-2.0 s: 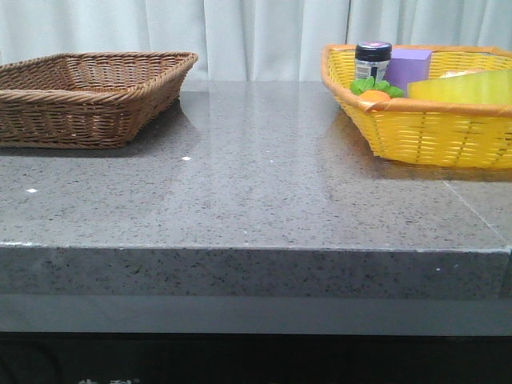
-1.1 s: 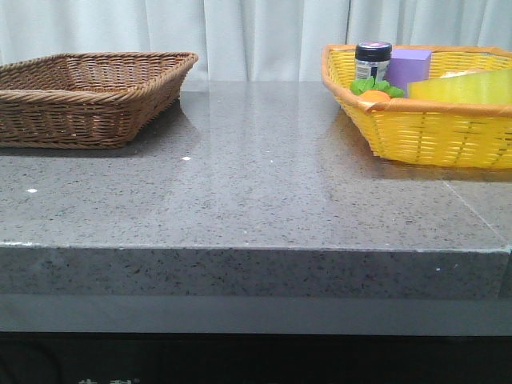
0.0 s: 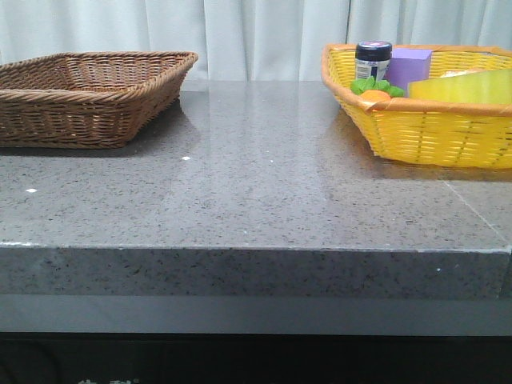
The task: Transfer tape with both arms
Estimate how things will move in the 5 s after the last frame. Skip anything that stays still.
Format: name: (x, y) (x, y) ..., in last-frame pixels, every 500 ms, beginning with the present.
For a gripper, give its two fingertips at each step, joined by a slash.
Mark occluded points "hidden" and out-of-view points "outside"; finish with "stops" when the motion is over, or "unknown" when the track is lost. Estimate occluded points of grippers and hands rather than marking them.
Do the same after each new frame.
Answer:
yellow tape roll: (466, 98) (466, 98) (466, 98) (466, 98) (466, 98) (466, 98) (465, 98) (468, 83) (422, 82) (338, 100) (253, 118)
robot's right gripper: outside outside outside outside outside (478, 71)/outside (481, 82)/outside (489, 80)/(510, 84) outside outside (275, 84)/(297, 86)

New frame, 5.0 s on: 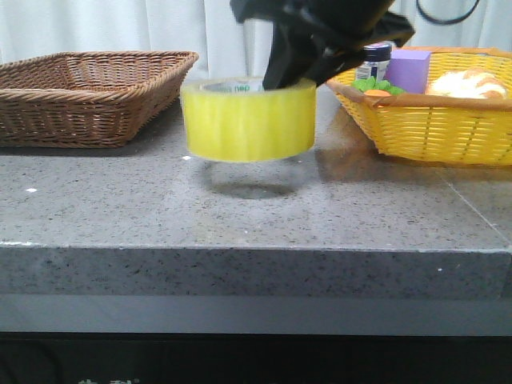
yellow tape roll: (249, 119) (245, 152) (243, 153) stops
robot's left gripper: outside outside outside outside outside outside outside (90, 39)/(153, 33) (154, 118)/(217, 116) (159, 139)/(218, 136) (179, 137)/(207, 135)
robot's right gripper: (274, 87)/(296, 89) (268, 101)/(295, 104) (271, 68)/(295, 72) (291, 20)/(291, 20) outside outside stops

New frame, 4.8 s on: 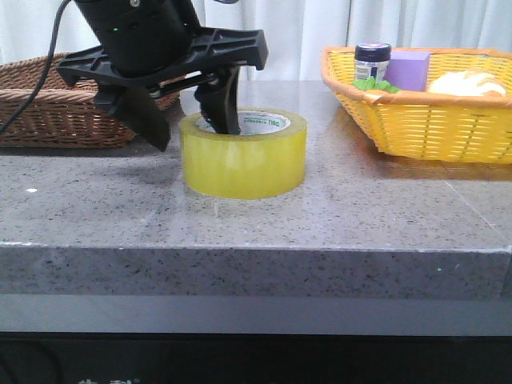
yellow tape roll: (243, 153) (239, 157) (258, 36) (104, 1) (64, 38) (59, 79) (54, 94) stops
robot's left gripper: (166, 139)/(217, 137) (183, 135)/(200, 135) (205, 15)/(223, 11) outside outside/(12, 11) (11, 61)/(28, 62) (1, 58)/(39, 60) (7, 16)/(7, 16) outside outside outside

